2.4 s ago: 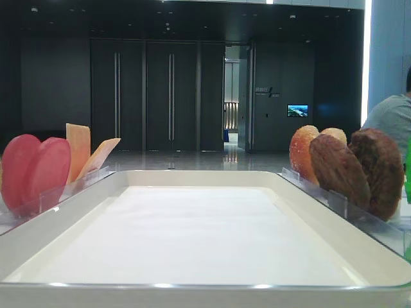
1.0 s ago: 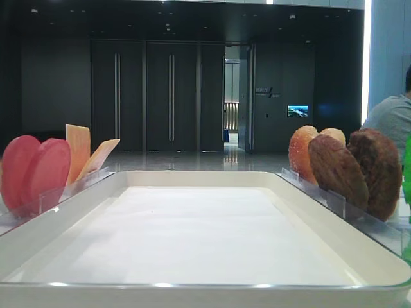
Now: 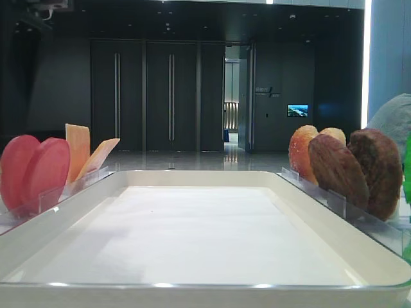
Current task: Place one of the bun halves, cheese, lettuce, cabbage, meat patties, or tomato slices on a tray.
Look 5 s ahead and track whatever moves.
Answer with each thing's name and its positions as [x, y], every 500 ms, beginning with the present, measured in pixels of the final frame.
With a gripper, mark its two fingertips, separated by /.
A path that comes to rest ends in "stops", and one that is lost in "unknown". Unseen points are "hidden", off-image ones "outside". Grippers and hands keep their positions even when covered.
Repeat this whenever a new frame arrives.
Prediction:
toasted bun half: hidden hidden hidden hidden hidden hidden [1, 110] [52, 95] [92, 100] [126, 111] [160, 122]
black two-finger gripper: outside outside outside outside outside outside outside [71, 50]/[33, 58] [92, 60]/[58, 69] [119, 72]/[89, 83] [145, 84]/[119, 97]

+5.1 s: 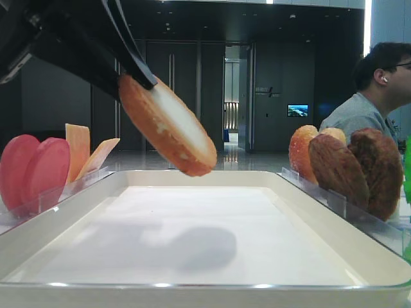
toasted bun half: [168, 125] [191, 180] [202, 202] [202, 209] [194, 214] [187, 222] [183, 232] [179, 241] [177, 246] stops
black two-finger gripper: [152, 87]/[127, 101] [175, 144]/[151, 160] [183, 168]/[160, 185] [192, 168]/[156, 199] [197, 163]/[142, 212] outside outside outside outside outside outside

